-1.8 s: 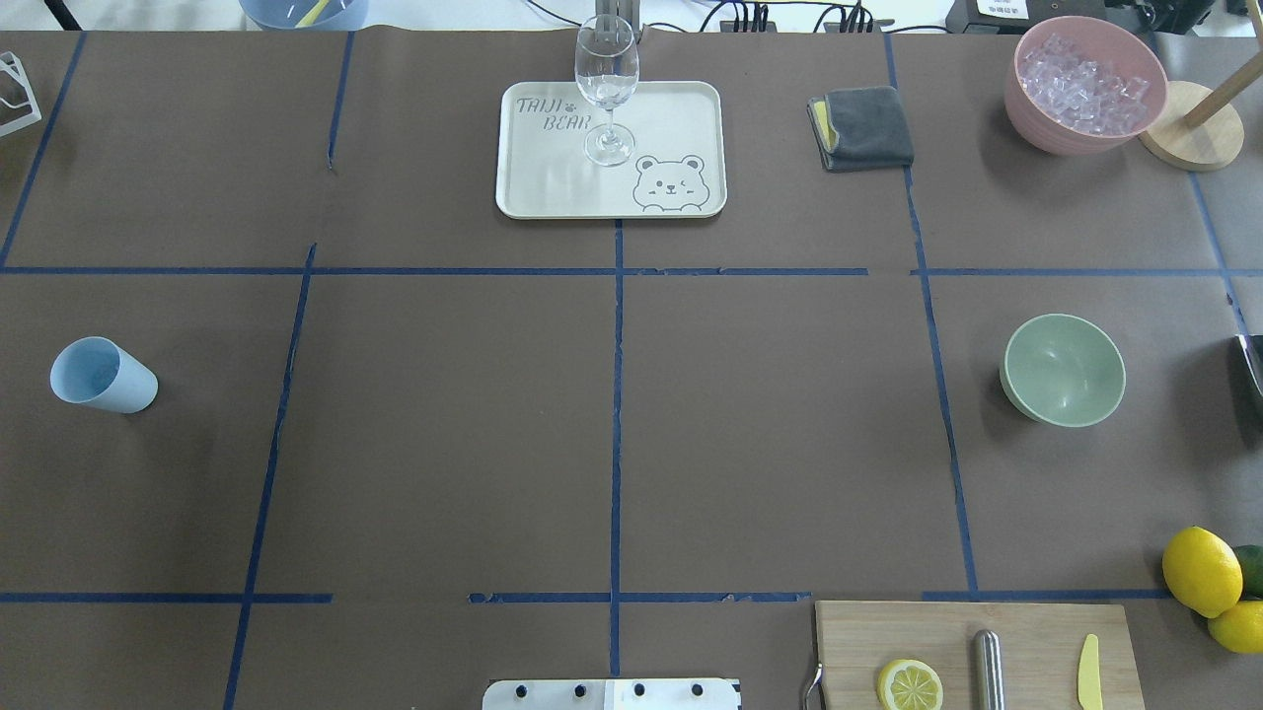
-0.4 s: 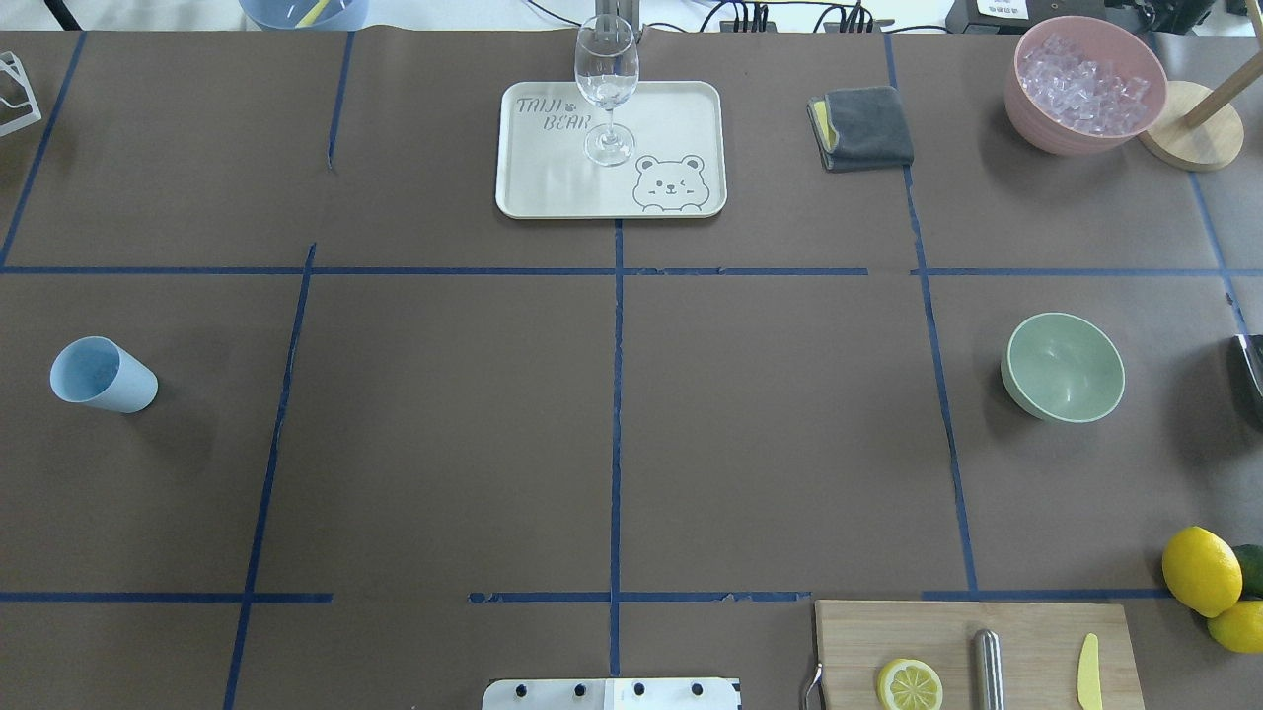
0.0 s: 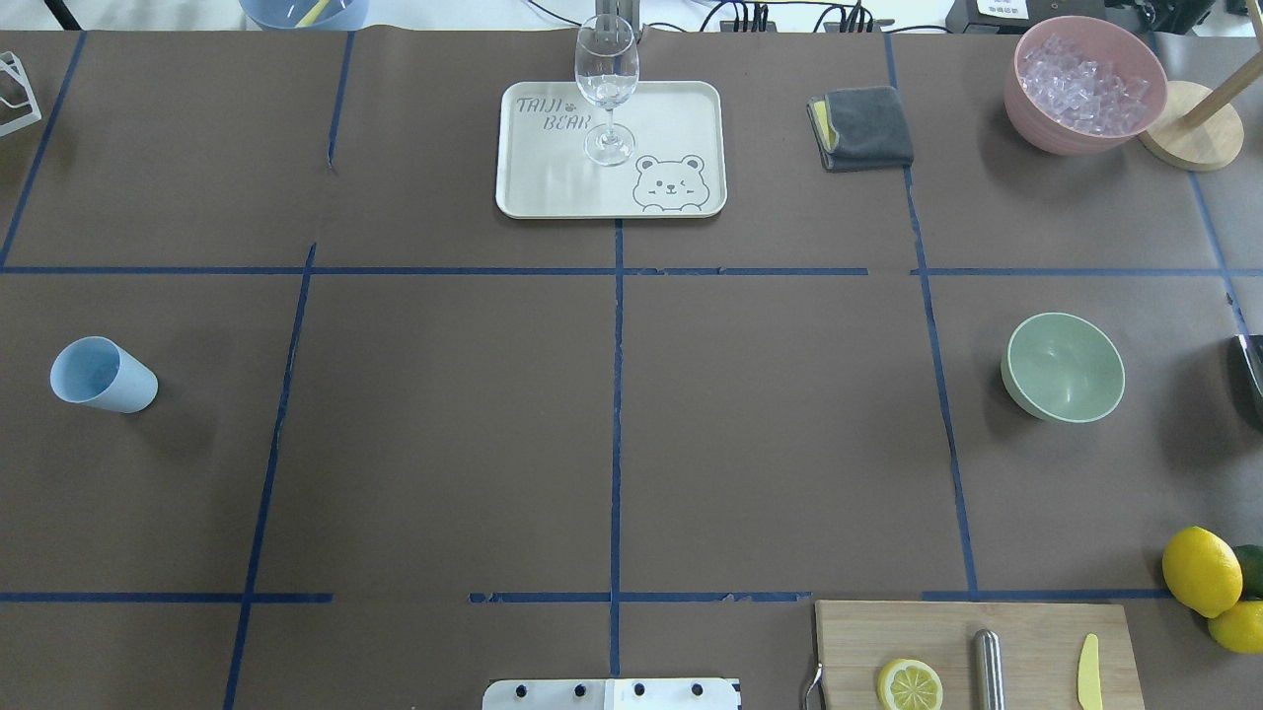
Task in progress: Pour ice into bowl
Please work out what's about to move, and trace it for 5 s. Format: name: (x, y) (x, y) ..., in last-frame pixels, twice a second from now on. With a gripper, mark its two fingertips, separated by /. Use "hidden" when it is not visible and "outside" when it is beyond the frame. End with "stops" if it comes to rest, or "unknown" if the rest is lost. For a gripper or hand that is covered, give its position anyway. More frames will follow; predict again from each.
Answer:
green bowl: (1062, 369) (1062, 369) (1062, 369) (1062, 369) (1062, 369) (1058, 372) (1051, 378) (995, 330) (902, 283) (750, 288) (626, 312)
robot's left gripper: outside outside outside outside outside outside outside outside/(21, 357) outside/(64, 413) (4, 433)/(84, 428) (25, 420)/(104, 416)
robot's right gripper: outside (1219, 251)/outside (1119, 310)/(1191, 319) (1084, 361)/(1156, 365) (1082, 382)/(1150, 384) (1101, 390)/(1120, 391) (1092, 388)/(1096, 388) (1046, 353)/(1050, 354) (947, 303)/(950, 305) (801, 314)/(804, 316) (658, 356)/(662, 358)

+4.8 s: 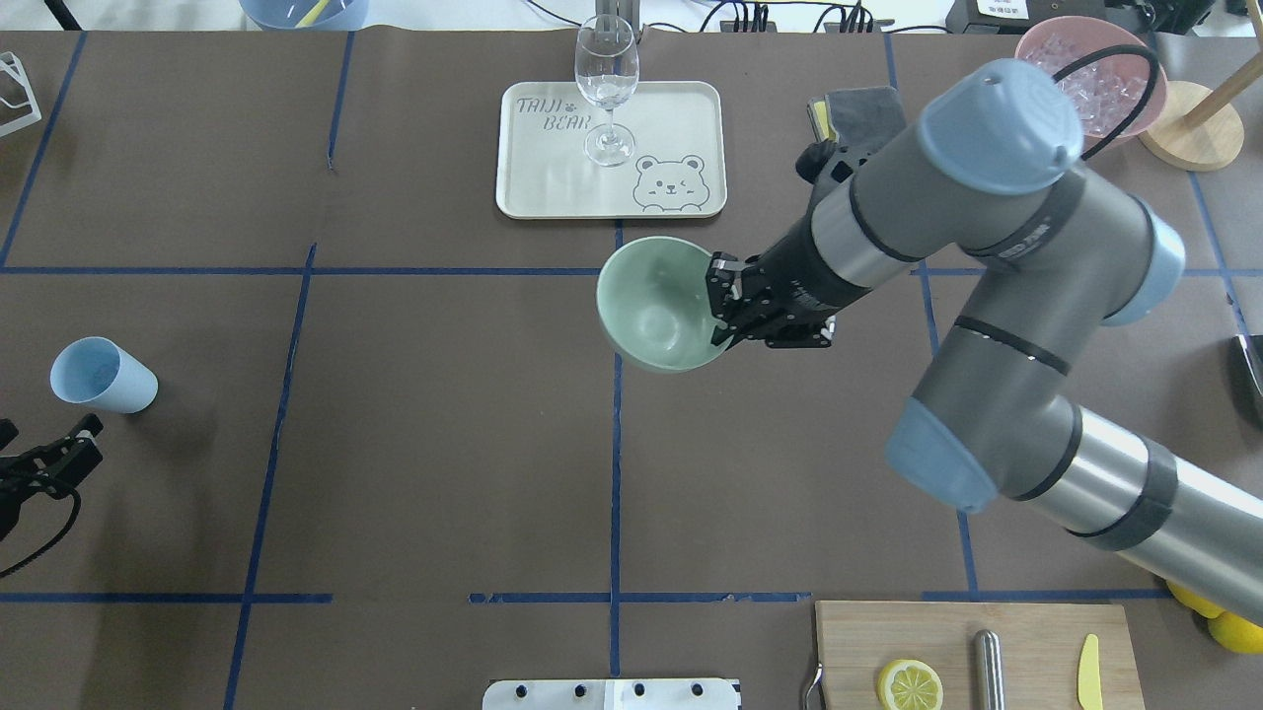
green bowl: (665, 304) (585, 321) (506, 338) (438, 355) (429, 368) stops
light blue cup: (103, 375) (103, 375) (103, 375) (103, 375) (103, 375) (103, 375) (103, 375) (103, 375) (102, 374) (99, 365) (155, 327)
robot's left gripper: (15, 426)/(94, 421) (42, 416)/(120, 412) (59, 408)/(136, 404) (66, 407)/(142, 403) (66, 407)/(143, 404) (67, 407)/(144, 404) (68, 406)/(145, 402) (66, 392)/(143, 386) (64, 379)/(141, 374) (83, 371)/(143, 367) (117, 313)/(175, 315)
robot's right gripper: (720, 337)/(724, 339) (600, 362)/(604, 364) (530, 368)/(534, 370) (494, 382)/(497, 383) (484, 389)/(488, 390) (466, 376)/(500, 389) (432, 363)/(505, 390) (429, 366)/(504, 395) (473, 370)/(550, 397) (518, 357)/(595, 382) (569, 343)/(646, 369)

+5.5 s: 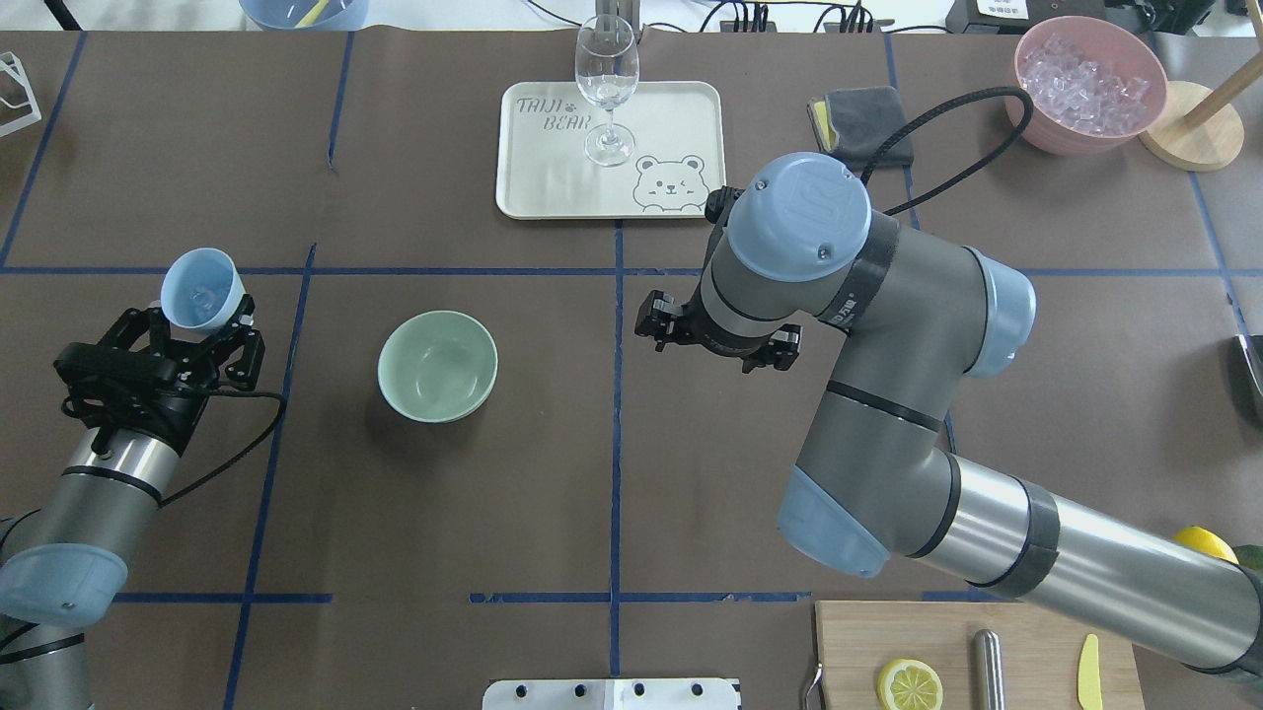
light blue cup: (205, 292) (269, 285) (307, 280) (340, 279) (338, 280) (328, 284) (324, 284) (324, 285) (322, 284) (317, 293) (322, 313)
clear ice cubes: (209, 300) (268, 291) (304, 288) (342, 285) hidden hidden (437, 370) (448, 374) stops
robot's left gripper: (188, 287)/(248, 299) (243, 273)/(301, 297) (279, 263)/(331, 294) (320, 257)/(362, 292) (322, 251)/(347, 287) (327, 252)/(331, 287) (327, 255)/(322, 287) (327, 257)/(322, 288) (323, 251)/(326, 284) (299, 263)/(328, 292) (298, 293)/(346, 320)
robot's right gripper: (660, 344)/(739, 364) (703, 339)/(782, 356) (725, 344)/(802, 360) (727, 344)/(804, 361) (729, 341)/(805, 358) stops

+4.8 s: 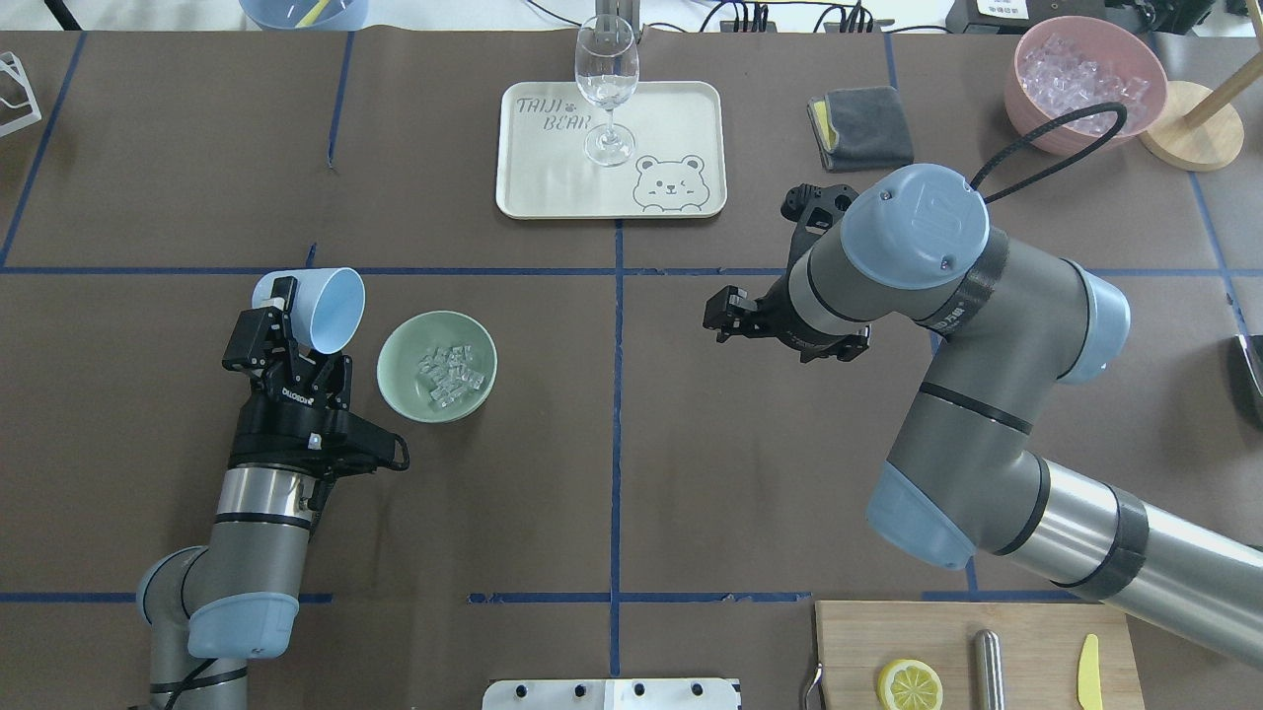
light blue cup: (312, 308) (333, 319) (348, 327) (342, 330) (279, 340) (138, 356) (62, 363) (77, 371) (105, 378) (107, 383) (108, 388)
robot's left gripper: (290, 280)/(331, 308) (312, 299)/(364, 326) (325, 309)/(384, 332) (333, 317)/(390, 331) (282, 330)/(338, 344) (108, 346)/(166, 362) (43, 354)/(100, 367) (72, 368)/(123, 377) (98, 374)/(150, 382) (99, 377)/(151, 385) (81, 375)/(151, 388)
robot's right gripper: (723, 335)/(799, 353) (722, 334)/(799, 353) (722, 335)/(798, 354) (721, 336)/(798, 355) (720, 337)/(796, 356) (714, 340)/(791, 359) (710, 342)/(787, 361) (674, 350)/(752, 372) (643, 359)/(721, 382) (608, 359)/(686, 384) (592, 362)/(670, 386)

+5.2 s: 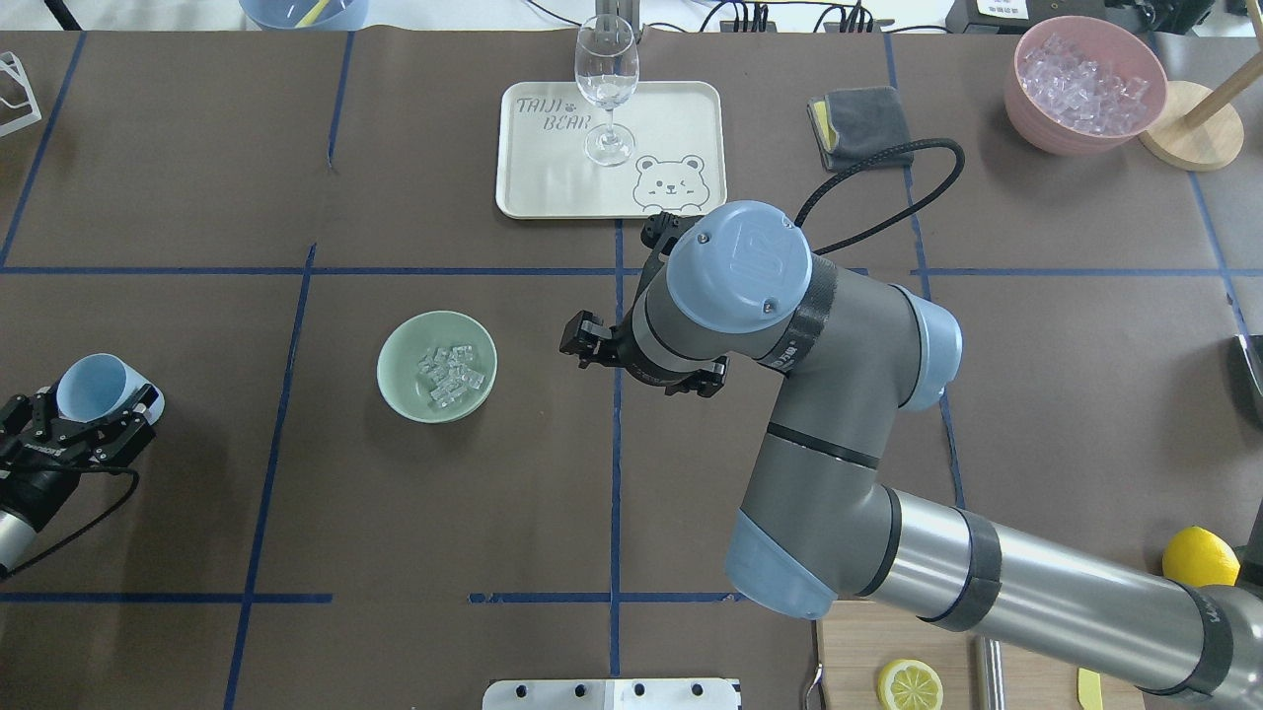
green bowl: (436, 367) (436, 367) (436, 367) (436, 367) (436, 367) (436, 367) (436, 367) (436, 367) (427, 368) (450, 351) (564, 331)
clear ice cubes: (450, 375) (450, 375) (450, 375) (450, 375) (450, 375) (450, 375) (450, 375) (450, 375) (434, 380) (453, 366) (565, 347)
robot's left gripper: (81, 376)/(152, 390) (79, 377)/(150, 392) (71, 368)/(142, 382) (43, 350)/(116, 366) (13, 303)/(93, 325) outside/(57, 288) outside outside outside outside outside
robot's right gripper: (586, 361)/(665, 385) (575, 361)/(653, 384) (562, 366)/(637, 389) (540, 369)/(615, 392) (496, 363)/(571, 385) (462, 351)/(535, 372) (458, 373)/(529, 392) (470, 383)/(512, 392) (482, 380)/(486, 381) (492, 364)/(496, 365) (623, 344)/(627, 345)

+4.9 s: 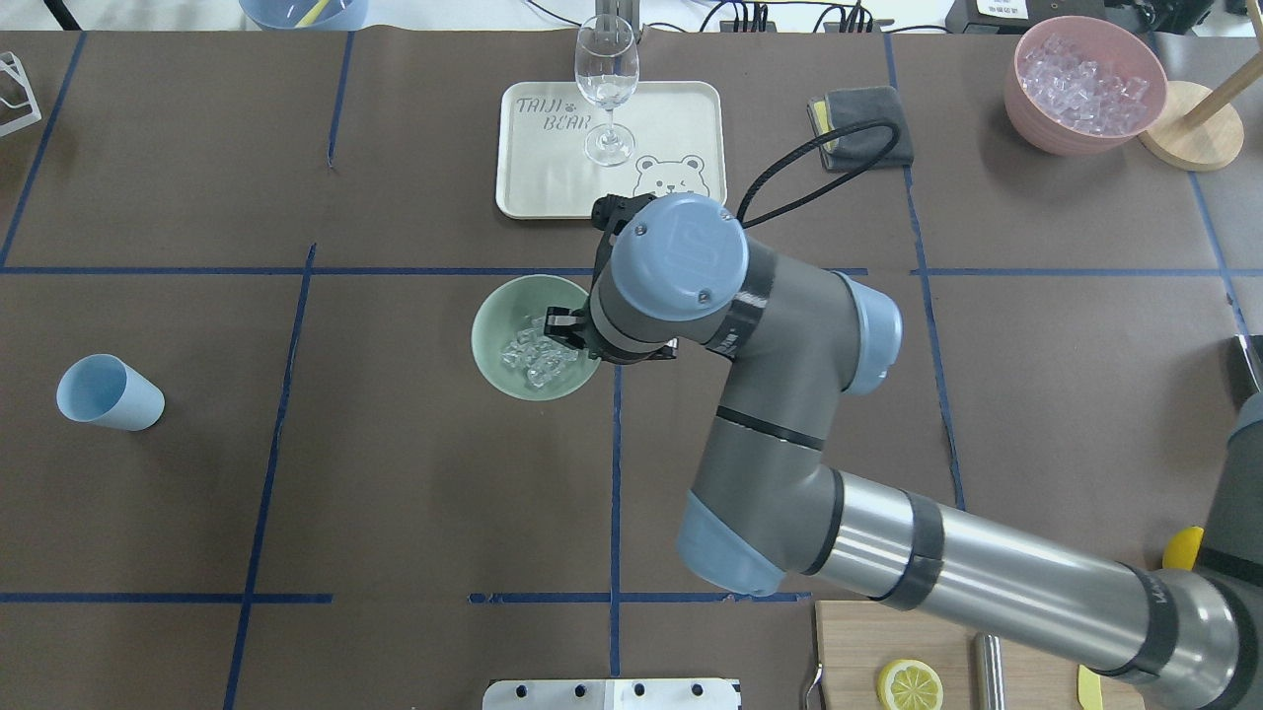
green bowl: (537, 337) (671, 306) (802, 292) (926, 318) (1051, 344) (1087, 364) (1097, 375) stops
clear ice cubes: (539, 353) (666, 324) (790, 312) (909, 336) (1028, 360) (1063, 377) (1073, 387) stops
robot's right gripper: (594, 350)/(598, 350) (729, 314)/(733, 314) (856, 280)/(861, 280) (1001, 283)/(1004, 283) (1096, 340)/(1100, 340) (1135, 368)/(1140, 368) (1129, 359)/(1172, 358) (1215, 323)/outside outside outside outside

